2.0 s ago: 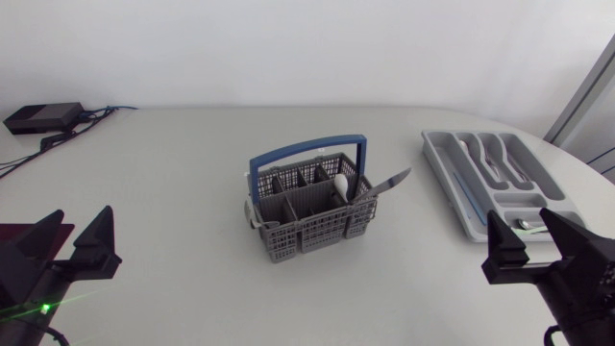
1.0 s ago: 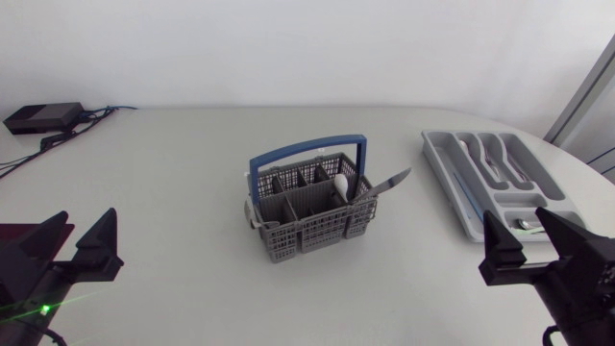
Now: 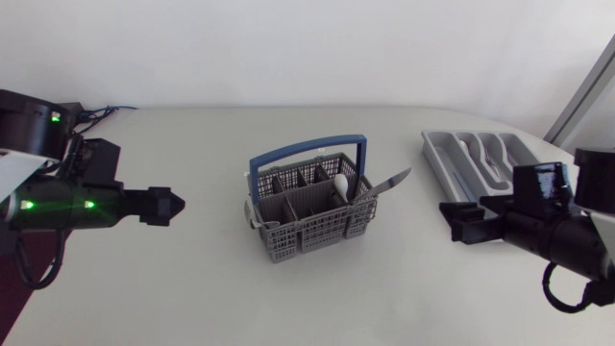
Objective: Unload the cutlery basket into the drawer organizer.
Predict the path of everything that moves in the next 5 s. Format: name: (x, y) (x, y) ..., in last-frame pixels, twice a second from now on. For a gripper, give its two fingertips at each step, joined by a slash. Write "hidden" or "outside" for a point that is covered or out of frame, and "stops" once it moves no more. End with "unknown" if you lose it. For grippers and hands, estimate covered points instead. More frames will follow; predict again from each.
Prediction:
gray cutlery basket with blue handle: (311, 202) (311, 202) (311, 202) (312, 201) (312, 194) (304, 188) (298, 190) stops
silver fork: (259, 225) (259, 225) (259, 225) (260, 224) (262, 212) (258, 199) (253, 202) (254, 206) stops
silver table knife: (369, 195) (369, 195) (369, 195) (369, 195) (362, 195) (344, 196) (338, 198) stops
silver spoon: (345, 200) (345, 200) (345, 200) (346, 199) (344, 197) (336, 195) (331, 197) stops
robot's left gripper: (146, 204)/(187, 207) (182, 191)/(214, 198) (222, 193)/(225, 194) (248, 214)/(248, 214) (262, 192)/(262, 192) (254, 174)/(254, 174) (252, 187)/(252, 187) (250, 185)/(250, 185) (211, 166)/(218, 167) (199, 177)/(213, 187) (227, 188)/(243, 202)
robot's right gripper: (437, 208)/(480, 203) (413, 224)/(438, 219) (405, 214)/(407, 214) (388, 201)/(388, 201) (368, 203)/(368, 203) (353, 200)/(353, 200) (356, 204)/(356, 204) (355, 207)/(355, 207) (383, 189)/(397, 191) (397, 209)/(421, 205) (384, 218)/(412, 209)

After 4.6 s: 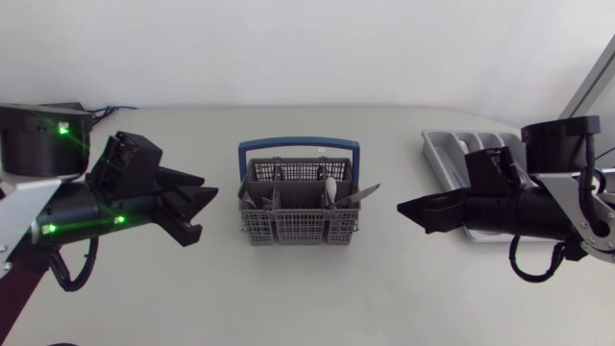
silver fork: (255, 207) (255, 207) (255, 207) (255, 207) (256, 207) (243, 162) (241, 128) (248, 109) (298, 142) (316, 161) (316, 163)
robot's left gripper: (204, 182)/(219, 193) (231, 189)/(247, 203) (243, 181)/(257, 192) (249, 181)/(251, 183) (246, 173)/(246, 173) (234, 123)/(234, 123) (199, 71)/(200, 71) (216, 63)/(216, 63) (272, 97)/(273, 97) (293, 116)/(293, 116) (294, 119)/(294, 119)
robot's right gripper: (396, 210)/(422, 205) (381, 219)/(410, 209) (381, 219)/(410, 209) (381, 218)/(410, 209) (381, 219)/(409, 209) (377, 220)/(406, 209) (383, 213)/(415, 197) (390, 172)/(427, 145) (347, 184)/(384, 149) (302, 174)/(338, 143) (300, 167)/(328, 144)

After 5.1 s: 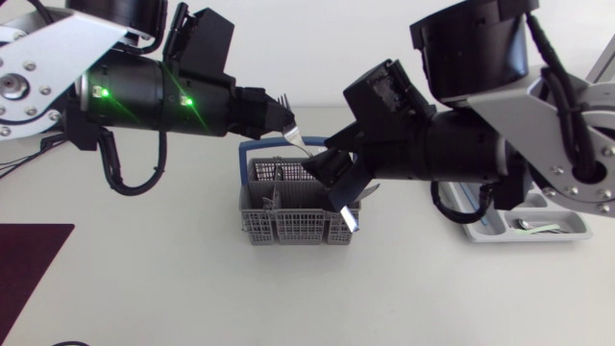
silver fork: (316, 163) (316, 164) (315, 165) (315, 166) (313, 165) (327, 187) (407, 153) (493, 149) (525, 147) (523, 139) (517, 142)
robot's left gripper: (294, 119)/(294, 119) (294, 118)/(294, 118) (292, 116)/(296, 117) (289, 116)/(298, 118) (282, 107)/(294, 108) (251, 60)/(274, 59) (224, 71)/(248, 71) (222, 87)/(246, 89) (223, 93)/(246, 96) (228, 102)/(252, 108) (239, 118)/(263, 128)
robot's right gripper: (301, 168)/(325, 146) (303, 158)/(318, 145) (306, 155)/(310, 151) (308, 159)/(309, 158) (307, 162)/(308, 161) (314, 191)/(315, 189) (414, 149)/(415, 148) (488, 149)/(489, 149) (521, 141)/(522, 141) (521, 132)/(521, 132) (515, 136)/(515, 136)

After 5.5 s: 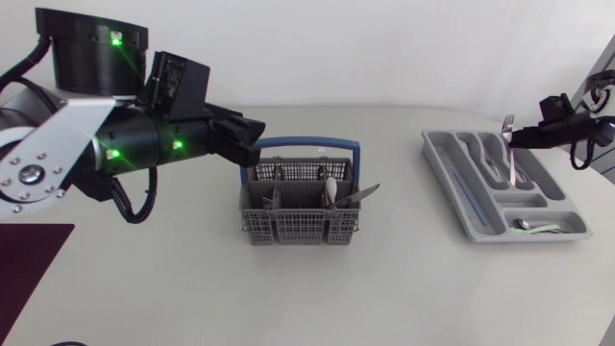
silver fork: (510, 150) (504, 155) (497, 161) (493, 164) (493, 165) (493, 165) (493, 165) (493, 165) (493, 165) (493, 165) hidden
silver table knife: (340, 203) (340, 203) (340, 203) (340, 203) (340, 203) (340, 203) (340, 203) (338, 202) (325, 192) (312, 161) (312, 151)
robot's left gripper: (243, 116)/(267, 127) (245, 118)/(270, 129) (249, 119)/(273, 130) (252, 135)/(277, 151) (302, 164)/(325, 191) (327, 200)/(345, 226) (336, 187)/(353, 209) (340, 191)/(346, 199) (336, 184)/(337, 185) (324, 144)/(325, 145) (312, 113)/(313, 113)
robot's right gripper: (509, 147)/(509, 147) (499, 159)/(499, 159) (494, 161)/(502, 161) (496, 147)/(519, 146) (455, 179)/(481, 171) (441, 203)/(467, 191) (436, 215)/(462, 203) (435, 215)/(462, 202) (431, 218)/(458, 203) (416, 220)/(442, 201) (396, 209)/(421, 187)

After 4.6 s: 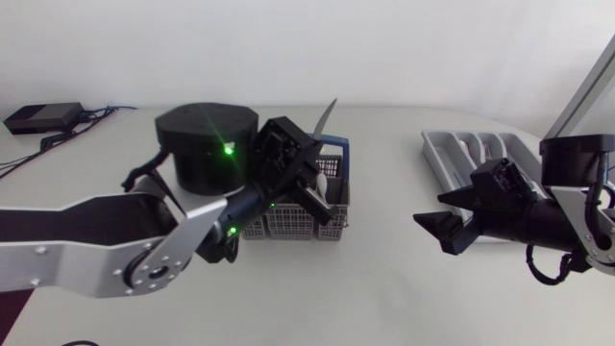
silver table knife: (309, 154) (312, 151) (315, 148) (317, 146) (317, 149) (318, 151) (324, 153) (393, 149) (479, 149) (524, 146) (546, 141)
robot's left gripper: (323, 142)/(323, 142) (313, 113)/(314, 113) (337, 137)/(337, 137) (335, 139)/(335, 139) (337, 142)/(337, 142) (338, 142)/(338, 142) (332, 142)/(346, 144) (300, 142)/(326, 150) (274, 138)/(305, 154) (282, 141)/(316, 164) (288, 145)/(322, 172)
robot's right gripper: (412, 219)/(438, 200) (389, 206)/(413, 184) (353, 205)/(369, 186) (331, 218)/(342, 202) (324, 214)/(329, 206) (322, 215)/(323, 213) (324, 219)/(324, 218) (386, 200)/(386, 199) (480, 197)/(481, 197) (530, 180)/(531, 180) (544, 172)/(545, 172)

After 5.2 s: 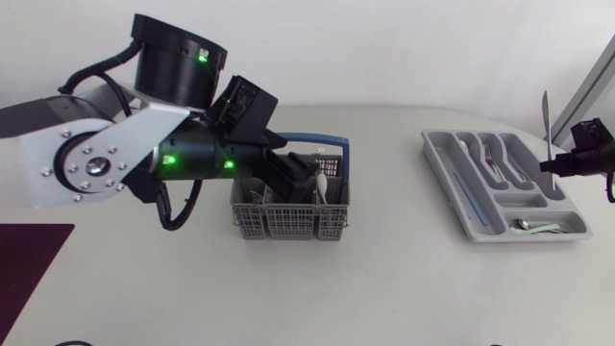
silver table knife: (550, 141) (535, 151) (529, 159) (525, 167) (524, 168) hidden hidden hidden hidden hidden hidden
robot's left gripper: (287, 142)/(322, 169) (287, 143)/(322, 171) (287, 144)/(322, 172) (284, 145)/(319, 175) (277, 148)/(311, 177) (260, 151)/(293, 181) (257, 157)/(290, 186) (252, 160)/(284, 189) (244, 164)/(276, 193) stops
robot's right gripper: (548, 171)/(548, 171) (538, 181)/(538, 181) (532, 185)/(537, 185) (527, 176)/(550, 175) (475, 164)/(500, 157) (393, 166)/(417, 156) (342, 195)/(362, 184) (324, 198)/(342, 189) (316, 193)/(331, 186) (318, 185)/(326, 182) (319, 182)/(320, 182)

